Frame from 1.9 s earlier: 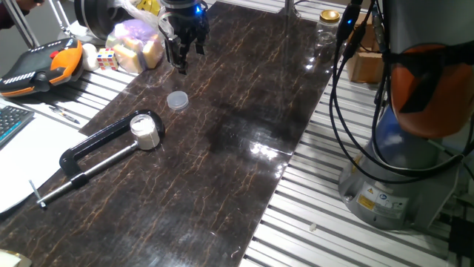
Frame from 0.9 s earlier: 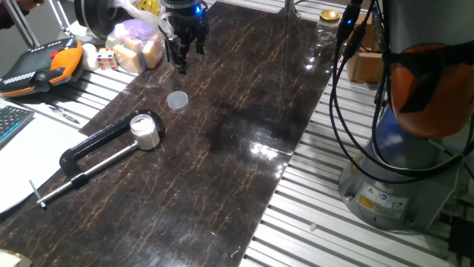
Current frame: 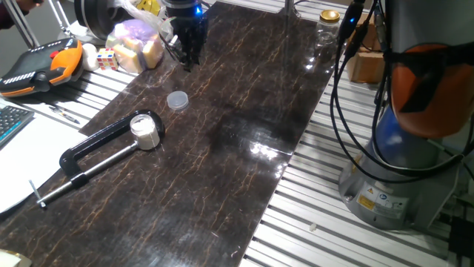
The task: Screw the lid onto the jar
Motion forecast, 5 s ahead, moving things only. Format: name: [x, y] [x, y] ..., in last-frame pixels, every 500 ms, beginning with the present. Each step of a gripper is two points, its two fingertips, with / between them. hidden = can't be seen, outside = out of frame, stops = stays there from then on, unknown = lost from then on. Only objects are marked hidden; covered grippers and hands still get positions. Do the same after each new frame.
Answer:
gripper: [189, 70]/[196, 64] [192, 70]/[192, 70] [188, 77]/[188, 77] [186, 83]/[186, 83] [187, 85]/[187, 85] [185, 87]/[185, 87] [184, 86]/[184, 86] [184, 89]/[184, 89] [185, 88]/[185, 88] [182, 89]/[182, 89] [180, 89]/[182, 87]

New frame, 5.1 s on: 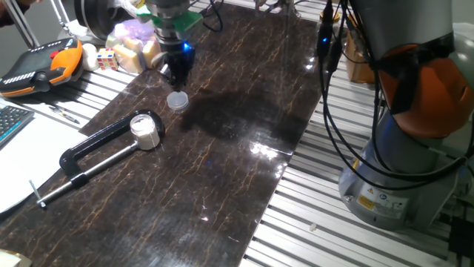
translucent plastic lid: [178, 101] [178, 101] [178, 101] [178, 101] [178, 101] [178, 101] [178, 101] [178, 101] [177, 98] [176, 95] [172, 92]
gripper: [179, 89]/[182, 86] [173, 93]/[185, 83] [169, 101]/[186, 85] [169, 104]/[185, 87] [170, 106]/[186, 90] [169, 107]/[185, 92] [169, 108]/[184, 92] [169, 109]/[185, 94] [171, 108]/[182, 95] [169, 105]/[181, 92] [164, 100]/[177, 87]

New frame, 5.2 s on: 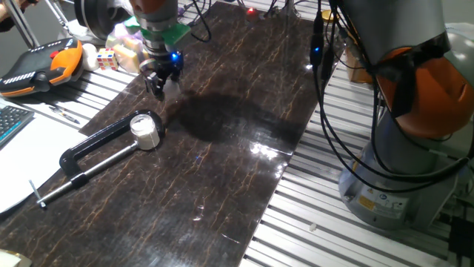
translucent plastic lid: [170, 90] [164, 92] [160, 95] [158, 98] [155, 100] [153, 101] [145, 108] [142, 112] [141, 115] stops
gripper: [162, 99]/[175, 86] [156, 101]/[170, 87] [151, 103]/[166, 89] [148, 109]/[165, 95] [149, 109]/[165, 95] [144, 110]/[161, 96] [134, 116]/[152, 102] [131, 121]/[150, 107] [131, 124]/[150, 111] [130, 126]/[150, 113] [130, 128]/[150, 115]

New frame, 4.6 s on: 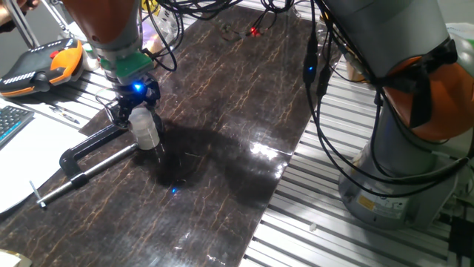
gripper: [130, 126]/[150, 113] [130, 128]/[150, 115] [129, 127]/[150, 114] [129, 128]/[151, 115] [130, 128]/[152, 115] [130, 128]/[153, 114] [130, 129]/[152, 115] [127, 129]/[154, 113] [130, 122]/[158, 106] [134, 125]/[161, 109] [135, 124]/[161, 108]

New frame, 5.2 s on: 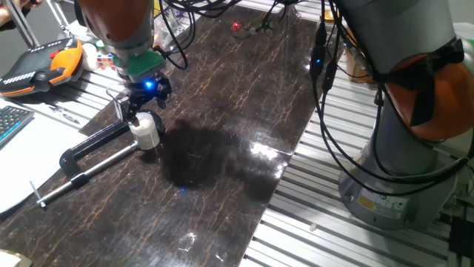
gripper: [135, 123]/[162, 107] [138, 121]/[163, 105] [141, 118]/[167, 102] [144, 118]/[168, 102] [143, 119]/[168, 103] [141, 116]/[166, 101] [144, 115]/[169, 100] [145, 116]/[169, 100] [144, 115]/[168, 99] [134, 114]/[160, 98] [128, 130]/[155, 113]

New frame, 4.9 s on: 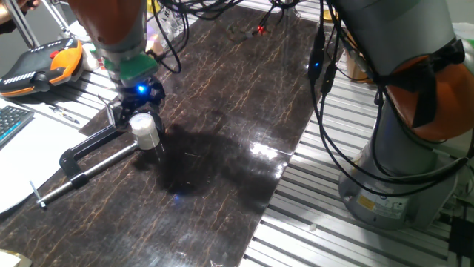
gripper: [128, 128]/[155, 112] [129, 131]/[156, 115] [130, 132]/[156, 116] [132, 132]/[155, 119] [133, 133]/[155, 119] [132, 132]/[156, 120] [133, 132]/[155, 120] [132, 131]/[156, 121] [132, 130]/[157, 122] stops

